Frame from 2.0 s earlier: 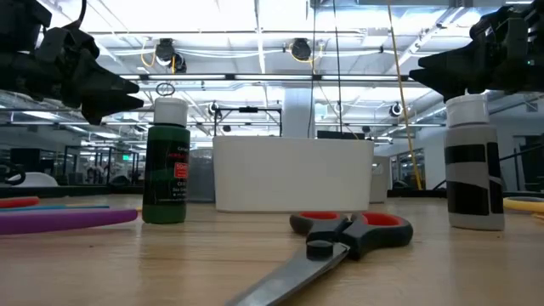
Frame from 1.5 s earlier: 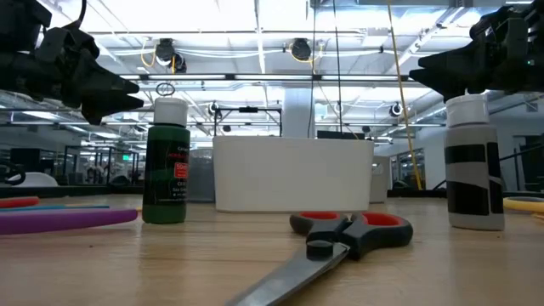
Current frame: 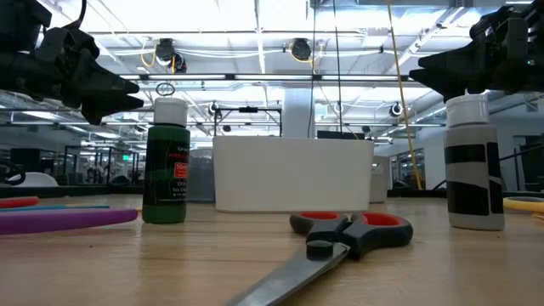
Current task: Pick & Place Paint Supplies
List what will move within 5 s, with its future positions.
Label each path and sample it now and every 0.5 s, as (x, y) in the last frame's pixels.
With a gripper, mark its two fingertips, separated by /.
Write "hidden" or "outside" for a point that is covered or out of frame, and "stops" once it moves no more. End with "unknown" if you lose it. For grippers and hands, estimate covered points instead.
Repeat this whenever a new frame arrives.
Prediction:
robot's left gripper: (144, 104)/(139, 90) (144, 103)/(139, 90) (144, 104)/(139, 90) (144, 103)/(139, 90) (144, 104)/(139, 90) (144, 103)/(139, 90) (146, 94)/(141, 77) (100, 146)/(106, 129) (82, 189)/(93, 185) (78, 211)/(87, 213) (87, 212)/(89, 212)

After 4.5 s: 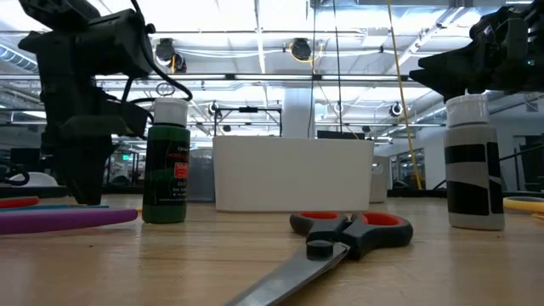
teal paintbrush: (41, 207) (41, 207) (56, 200) (94, 162) (123, 114) (116, 38) (102, 2) hidden (174, 2) (184, 30) (200, 78)
robot's left gripper: (78, 211)/(87, 213) (87, 212)/(89, 212) (116, 193)/(116, 193) (151, 150)/(151, 150) (166, 51)/(166, 51) outside outside outside outside outside (208, 46)/(208, 46)

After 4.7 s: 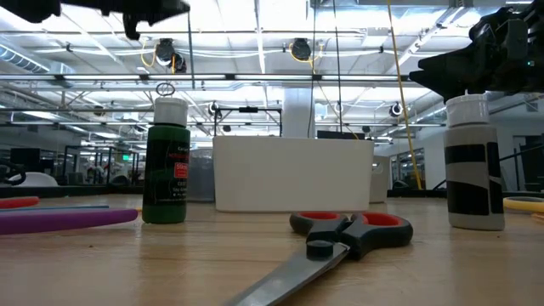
teal paintbrush: (191, 49) (206, 97) (217, 141) (198, 156) (198, 157) hidden hidden hidden hidden hidden hidden
robot's left gripper: (190, 9)/(190, 9) (223, 62)/(223, 62) (231, 111)/(231, 111) (218, 131)/(218, 131) (216, 132)/(218, 132) (211, 116)/(221, 113) (166, 98)/(177, 87) (85, 147)/(85, 133) (88, 191)/(79, 184) (158, 174)/(154, 169) (155, 210)/(147, 215)

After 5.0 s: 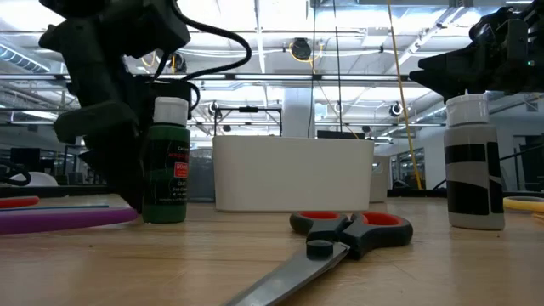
blue paintbrush: (70, 211) (71, 211) (75, 209) (78, 206) (75, 170) (125, 113) (161, 91) (190, 71) (173, 16) hidden hidden
robot's left gripper: (155, 210)/(147, 215) (153, 211)/(153, 213) (152, 213)/(152, 213) (155, 213)/(155, 213) (177, 164)/(177, 164) (200, 78)/(200, 78) (211, 43)/(211, 43) (218, 40)/(218, 40) outside outside outside

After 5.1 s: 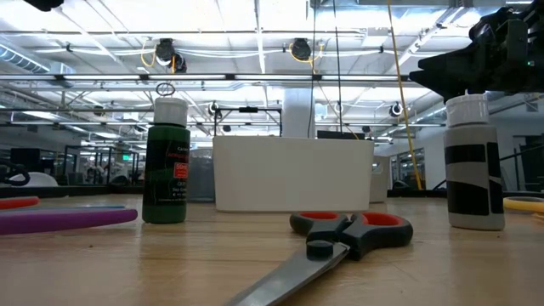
blue paintbrush: hidden hidden hidden (193, 3) (191, 50) (145, 69) (124, 77) (123, 80) (141, 81) (171, 82) (201, 83)
robot's left gripper: outside outside outside outside (210, 4)/(210, 4) (169, 36)/(169, 36) (157, 46)/(157, 46) (159, 50)/(159, 50) (160, 52)/(160, 52) (204, 65)/(204, 65) (228, 49)/(228, 49)

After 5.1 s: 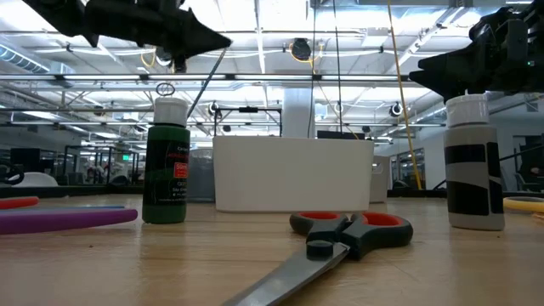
blue paintbrush: (207, 83) (208, 113) (209, 152) (206, 160) (203, 164) hidden hidden hidden hidden hidden hidden
robot's left gripper: (230, 41)/(230, 41) (228, 77)/(228, 77) (230, 118)/(230, 118) (229, 127)/(229, 127) (226, 134)/(226, 134) (225, 132)/(227, 132) (217, 137)/(227, 137) (218, 98)/(225, 91) (91, 127)/(86, 107) outside outside

